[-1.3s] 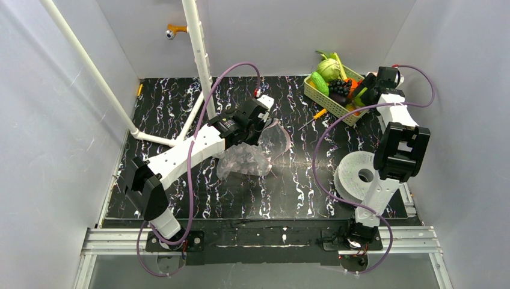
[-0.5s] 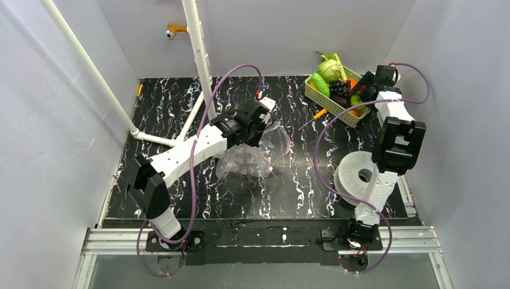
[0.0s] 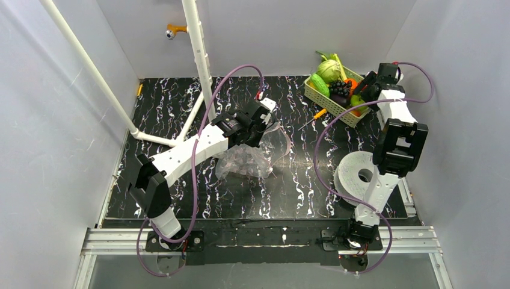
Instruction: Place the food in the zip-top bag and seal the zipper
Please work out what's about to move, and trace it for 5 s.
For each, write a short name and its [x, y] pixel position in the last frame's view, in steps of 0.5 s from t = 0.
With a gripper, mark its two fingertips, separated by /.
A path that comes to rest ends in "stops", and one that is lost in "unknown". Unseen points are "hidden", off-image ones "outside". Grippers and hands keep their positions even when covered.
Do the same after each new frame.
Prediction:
green apple: [358, 101] [339, 115] [320, 130] [300, 144] [285, 150] [269, 156] [264, 155] [265, 154] [263, 159] [258, 167] [254, 164]
robot's left gripper: [256, 139]/[256, 139] [255, 139]/[255, 139] [256, 140]/[256, 140] [257, 141]/[257, 141] [261, 140]/[261, 140] [263, 138]/[263, 138] [262, 139]/[262, 139] [260, 133]/[260, 133] [264, 112]/[264, 112] [257, 129]/[257, 129] [255, 120]/[255, 120]
robot's right gripper: [356, 93]/[369, 105] [357, 98]/[367, 113] [343, 114]/[352, 126] [295, 140]/[306, 141] [273, 148]/[286, 149] [268, 143]/[284, 145] [281, 131]/[300, 134] [281, 152]/[289, 153] [281, 129]/[281, 129] [283, 145]/[283, 145] [283, 150]/[287, 151]

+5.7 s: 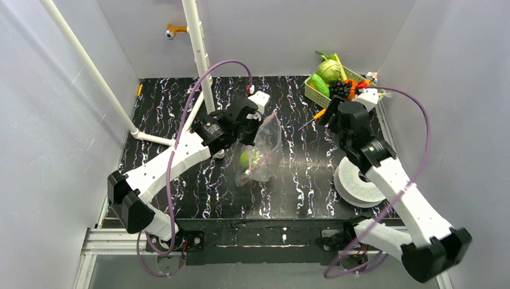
green apple: [249, 159] [249, 159] [249, 159] [251, 159] [251, 159] [250, 157] [248, 153] [248, 151] stops
red fruit: [365, 86] [365, 86] [365, 86] [364, 87] [365, 88] [366, 87] [367, 87] [366, 88] [362, 90] [356, 96] [349, 102]
robot's left gripper: [255, 133]/[255, 133] [256, 134]/[256, 134] [257, 135]/[257, 135] [259, 137]/[259, 137] [259, 137]/[259, 137] [259, 138]/[259, 138] [260, 142]/[260, 142] stops
robot's right gripper: [327, 112]/[348, 120] [356, 100]/[366, 109] [371, 84]/[379, 96] [363, 79]/[377, 91] [369, 85]/[370, 86] [368, 75]/[379, 84] [367, 78]/[381, 91] [365, 80]/[375, 89] [361, 83]/[369, 94] [357, 86]/[363, 98] [349, 93]/[354, 105]

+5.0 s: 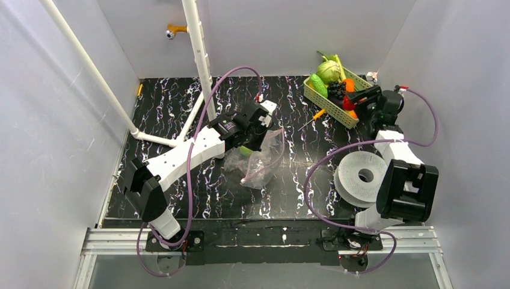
red fruit: [349, 102] [313, 134] [283, 154] [281, 155] [276, 157] [269, 158] [258, 157] [238, 160] stops
robot's right gripper: [348, 93]/[353, 105] [312, 125]/[319, 132] [271, 147]/[281, 148] [274, 151]/[288, 153] [269, 148]/[288, 150] [276, 145]/[295, 147] [272, 151]/[287, 152] [289, 132]/[311, 134] [319, 116]/[341, 126] [310, 84]/[333, 85] [311, 84]/[331, 80]

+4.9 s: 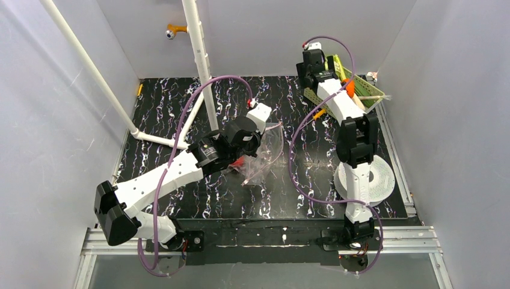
green cucumber: hidden hidden hidden hidden [300, 160] [289, 161] [275, 151] [263, 152] [249, 161] [245, 162] [245, 162]
robot's right gripper: [310, 82]/[331, 78] [312, 81]/[329, 76] [314, 82]/[324, 79] [315, 70]/[326, 67] [302, 136]/[313, 136] [287, 153]/[294, 149] [266, 144]/[273, 138] [264, 136]/[279, 131] [268, 140]/[287, 135] [288, 137]/[311, 135] [322, 120]/[345, 127]

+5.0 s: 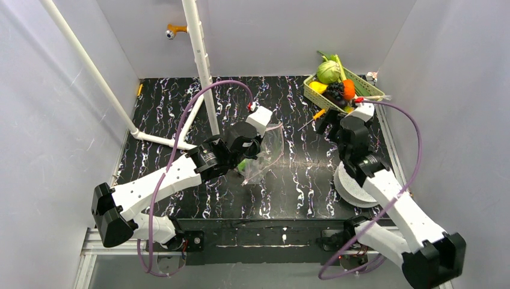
bunch of dark grapes: [335, 90] [335, 90] [335, 90] [335, 90] [335, 90] [337, 91] [327, 118] [305, 141] [288, 155] [276, 146] [268, 162]
robot's right gripper: [323, 120]/[346, 128] [335, 94]/[353, 109] [336, 81]/[351, 96] [335, 84]/[344, 93] [338, 87]/[339, 88] [344, 86]/[344, 86] [333, 109]/[333, 109] [306, 133]/[306, 133] [290, 140]/[290, 140] [278, 133]/[279, 133] [269, 139]/[282, 138]

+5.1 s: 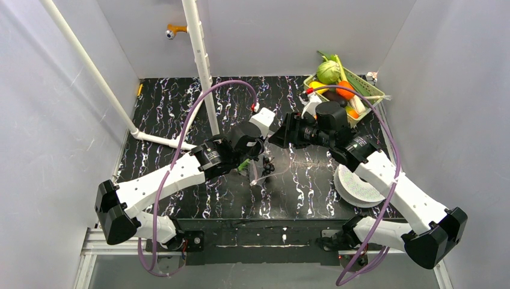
purple eggplant: [335, 99] [335, 99] [335, 99] hidden [335, 99] [335, 99] [335, 98] [339, 94] [340, 111] [319, 130] [308, 135]
robot's right gripper: [269, 139]/[283, 138] [281, 134]/[297, 134] [302, 128]/[320, 132] [328, 112]/[346, 124] [344, 95]/[357, 108] [336, 98]/[347, 110] [334, 97]/[342, 105] [340, 92]/[348, 99] [343, 111]/[351, 119] [324, 132]/[332, 138] [321, 142]/[329, 145]

